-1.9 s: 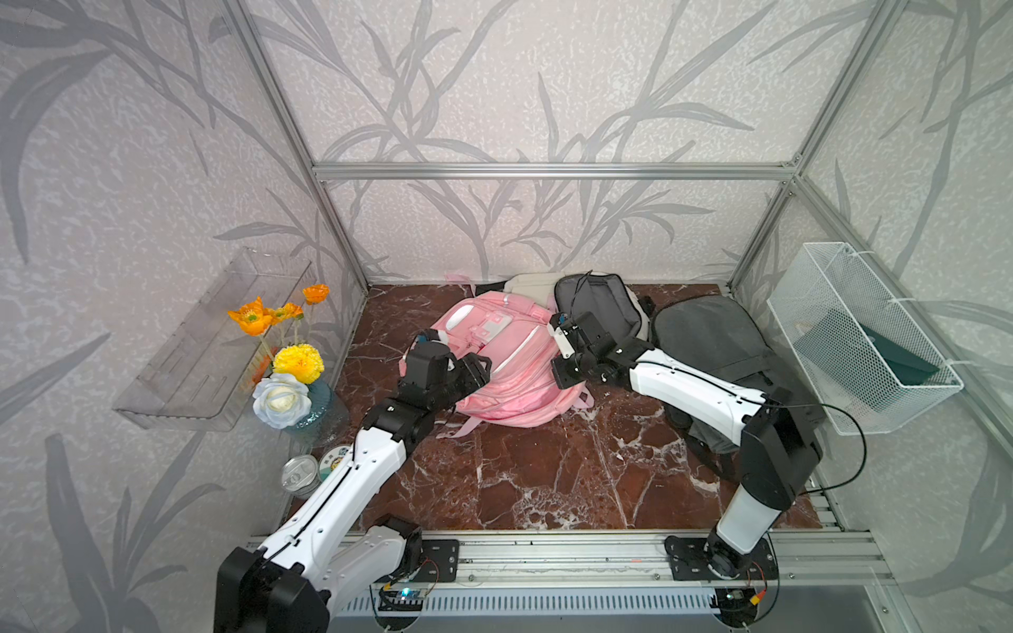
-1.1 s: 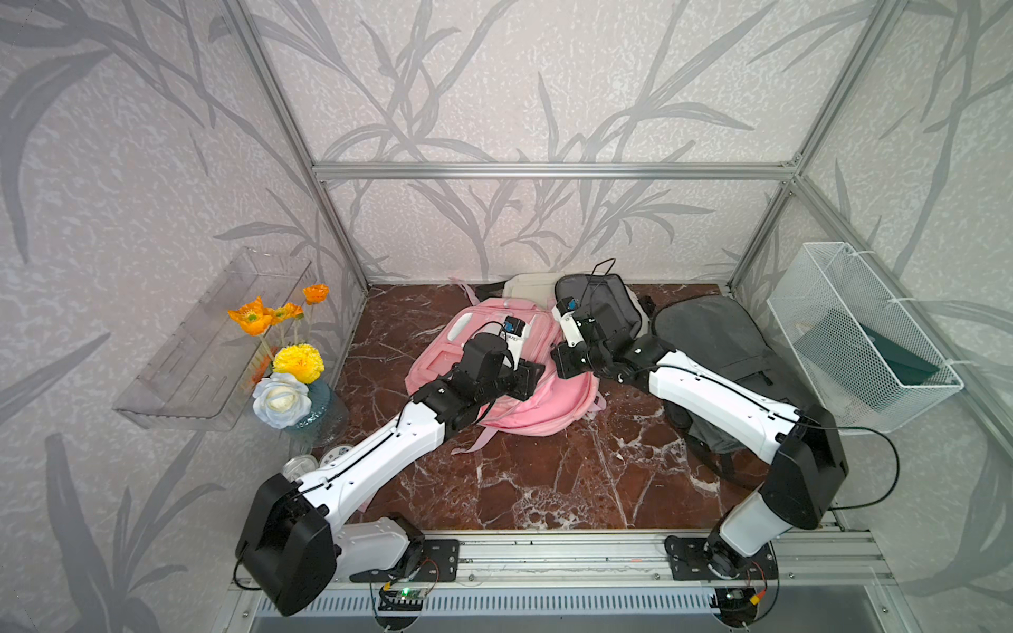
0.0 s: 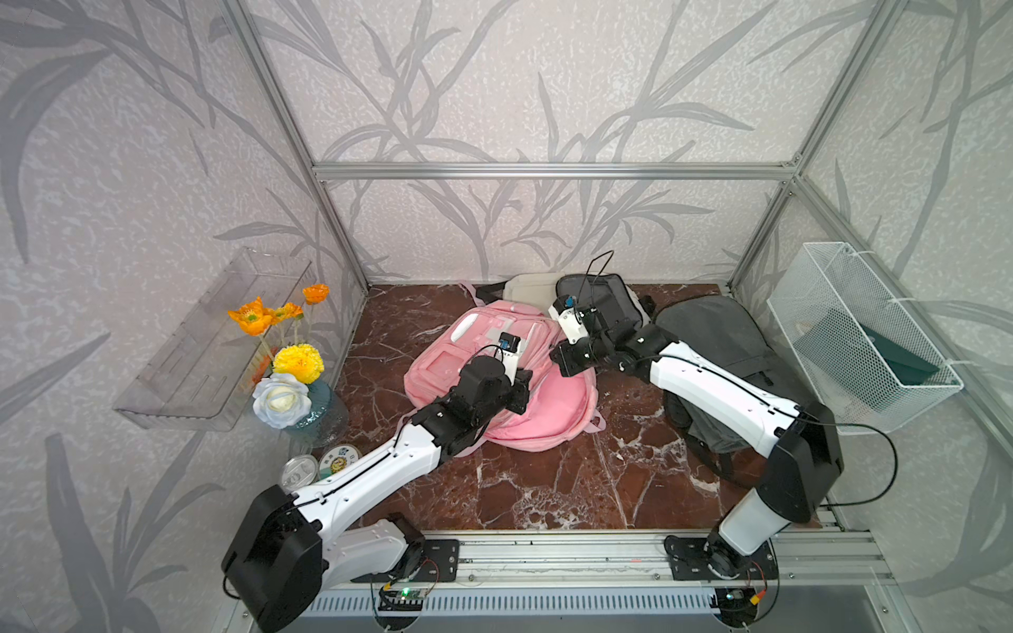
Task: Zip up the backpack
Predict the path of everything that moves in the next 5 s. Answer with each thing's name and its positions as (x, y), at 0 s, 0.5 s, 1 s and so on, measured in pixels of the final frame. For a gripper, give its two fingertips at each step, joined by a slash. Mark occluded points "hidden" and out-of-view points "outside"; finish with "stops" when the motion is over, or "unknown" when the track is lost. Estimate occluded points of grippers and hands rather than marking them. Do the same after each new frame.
pink backpack: (502, 373) (500, 372) (499, 377) (499, 378) (499, 379) (498, 380) (494, 381) (500, 381) (498, 386) (491, 389) (484, 398)
robot's left gripper: (525, 372)/(529, 373) (505, 380)/(527, 386) (513, 369)/(541, 379) (528, 378)/(535, 380) (527, 381)/(532, 382) (525, 379)/(529, 380) (523, 386)/(527, 387) (529, 382)/(533, 383) (517, 390)/(521, 391) (505, 382)/(531, 389) (522, 385)/(535, 389)
robot's right gripper: (552, 353)/(553, 353) (547, 348)/(548, 347) (550, 363)/(550, 363) (546, 368)/(547, 367) (547, 371)/(548, 371) (552, 361)/(553, 361) (545, 375)/(546, 375) (565, 362)/(566, 362) (567, 353)/(567, 353) (554, 365)/(555, 365) (546, 376)/(547, 376)

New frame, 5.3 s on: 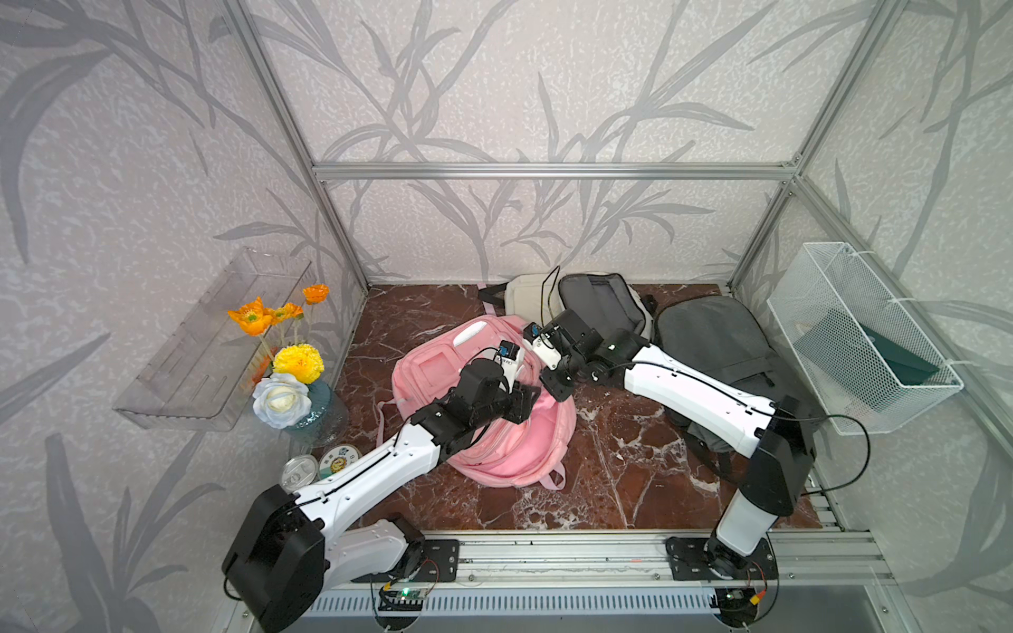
pink backpack: (484, 399) (484, 400) (476, 407) (475, 408) (472, 408) (475, 408) (478, 409) (472, 417) stops
robot's left gripper: (520, 385)/(539, 392) (524, 384)/(531, 387) (513, 397)/(518, 399) (518, 406)/(522, 408) (521, 407)/(525, 409) (519, 398)/(523, 400) (523, 390)/(527, 391) (527, 420)/(530, 421) (527, 435)/(530, 436) stops
robot's right gripper: (544, 380)/(544, 379) (543, 377)/(544, 376) (538, 375)/(539, 374) (531, 364)/(531, 364) (521, 358)/(522, 357) (531, 320)/(551, 311) (585, 330)/(608, 329) (559, 358)/(575, 361) (541, 372)/(555, 373) (542, 377)/(558, 380) (537, 383)/(541, 384)

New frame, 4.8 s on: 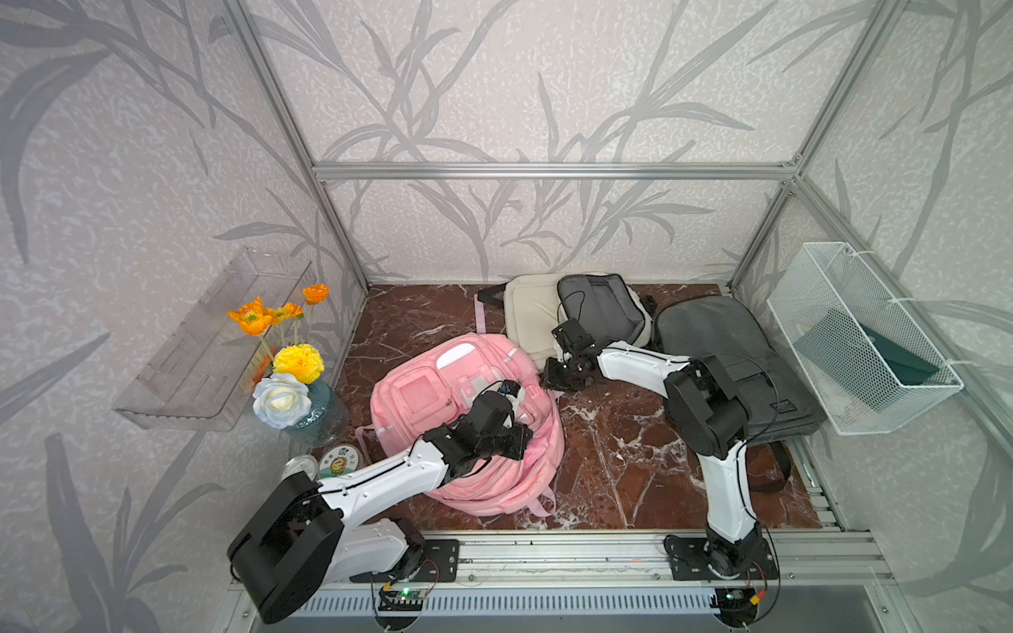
pink backpack: (469, 421) (471, 416) (477, 408) (496, 397) (501, 402) (492, 410) (494, 412) (490, 409) (495, 403) (510, 397) (508, 400)
robot's left gripper: (527, 435)/(531, 436) (527, 434)/(531, 435) (536, 414)/(547, 416) (494, 354)/(528, 354) (482, 322)/(517, 312) (506, 329)/(532, 318) (517, 325)/(518, 325) (499, 315)/(499, 314) (485, 311)/(491, 308) (519, 301)/(537, 306) (534, 306)/(547, 335)
robot's right gripper: (537, 383)/(549, 386) (538, 378)/(539, 379) (532, 346)/(533, 346) (541, 324)/(542, 324) (537, 333)/(538, 333) (525, 338)/(526, 338) (532, 346)/(533, 344) (552, 366)/(553, 365) (563, 340)/(564, 339) (552, 304)/(553, 303) (555, 307)/(556, 306)

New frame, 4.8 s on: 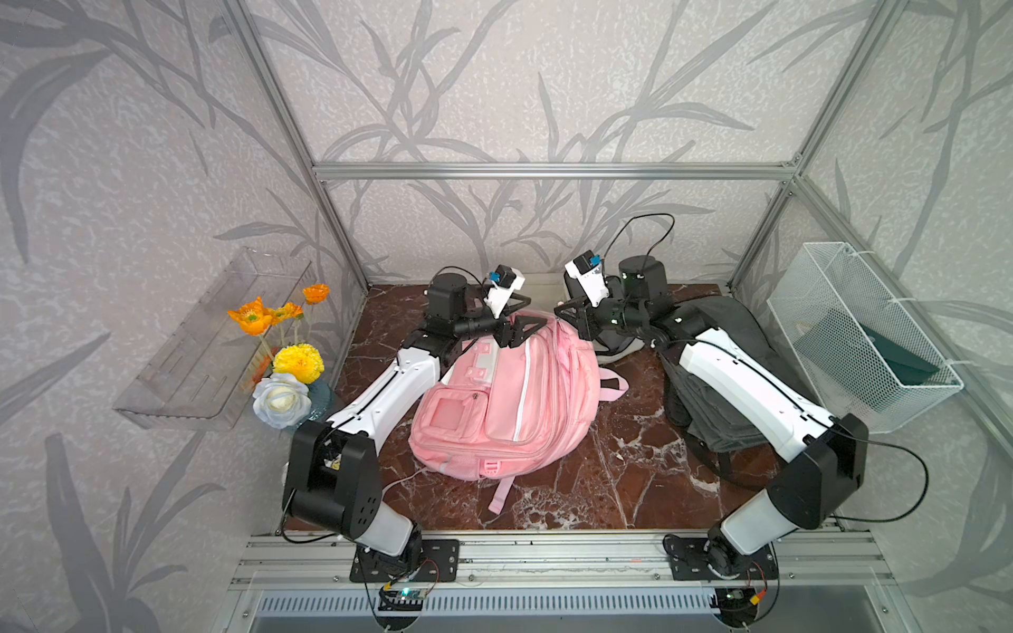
robot's left gripper: (532, 302)/(546, 322) (545, 299)/(553, 326) (565, 315)/(567, 324) (565, 311)/(565, 312) (560, 296)/(561, 297) (542, 297)/(542, 298) (528, 291)/(528, 292) (536, 300)/(536, 301) stops
robot's right gripper: (555, 309)/(556, 308) (554, 307)/(555, 307) (557, 307)/(558, 307) (571, 311)/(572, 310) (573, 312)/(574, 312) (556, 309)/(565, 303) (551, 321)/(566, 309) (543, 325)/(558, 313) (548, 320)/(555, 315) (544, 320)/(546, 319) (549, 331)/(561, 323)

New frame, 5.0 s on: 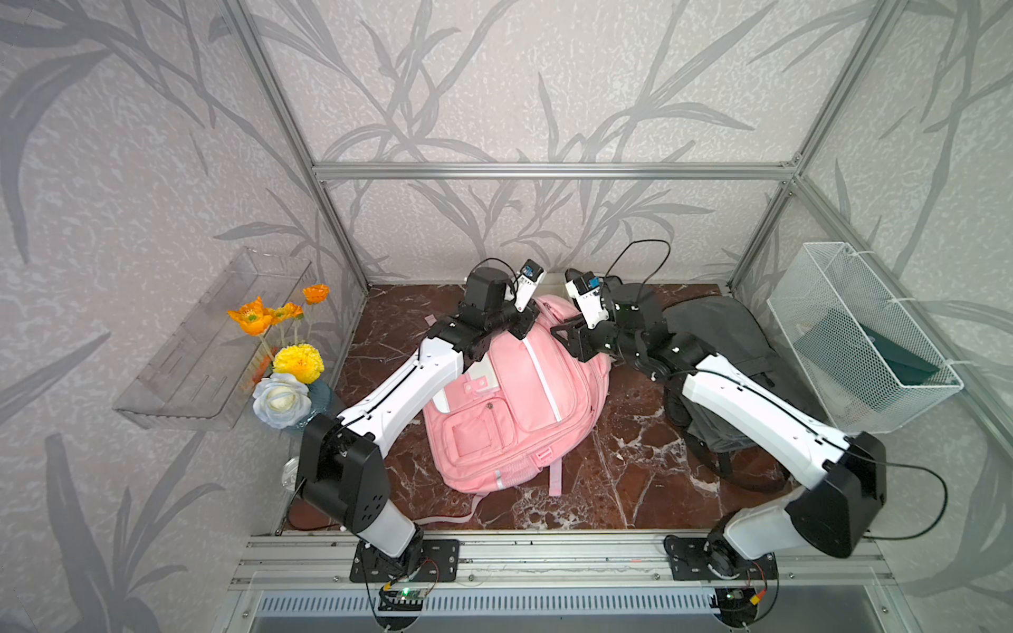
pink backpack: (516, 397) (519, 407) (521, 411) (522, 415) (521, 415) (518, 416) (524, 418) (529, 418) (528, 418) (510, 407) (495, 393)
robot's left gripper: (534, 301)/(534, 302) (542, 312)/(543, 312) (546, 317)/(547, 317) (549, 319)/(550, 320) (550, 320)/(550, 321) (546, 321)/(546, 322) (550, 321)/(551, 322) (559, 320)/(559, 321) (554, 317)/(554, 318) (553, 318)/(553, 318) (497, 298)/(498, 298)
robot's right gripper: (549, 330)/(561, 323) (560, 324)/(571, 318) (556, 335)/(566, 326) (564, 332)/(566, 330) (560, 340)/(567, 334) (556, 338)/(557, 336) (567, 341)/(569, 340) (575, 340)/(576, 340) (572, 340)/(573, 340) (572, 339)/(573, 339) (588, 362)/(593, 359)

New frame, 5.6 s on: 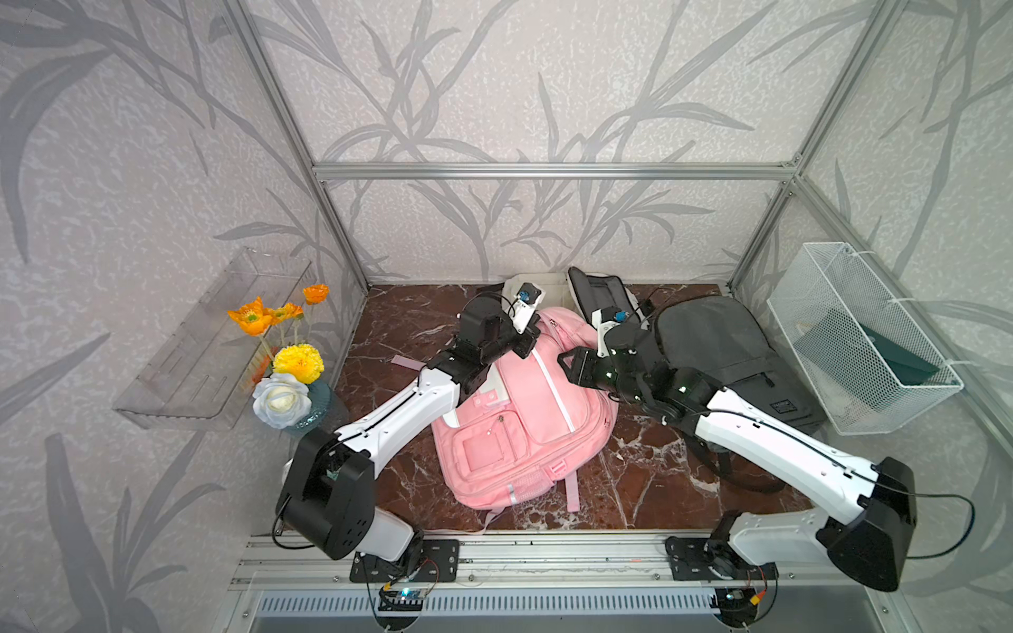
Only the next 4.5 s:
pink backpack: (524, 410) (523, 413) (522, 415) (520, 415) (524, 419) (528, 424) (530, 425) (525, 413) (517, 394) (524, 377)
robot's left gripper: (539, 314)/(540, 314) (544, 320)/(545, 321) (545, 325)/(545, 325) (544, 324)/(545, 324) (550, 329)/(551, 330) (553, 331)/(554, 332) (552, 330)/(552, 330) (534, 313)/(534, 313) (500, 298)/(513, 303) (527, 278)/(550, 304)
robot's right gripper: (559, 356)/(572, 360) (565, 340)/(577, 348) (560, 334)/(569, 342) (562, 333)/(566, 336) (562, 333)/(568, 337) (562, 333)/(567, 335) (567, 333)/(568, 334) (589, 344)/(590, 345) (600, 325)/(601, 325) (572, 287)/(573, 287)

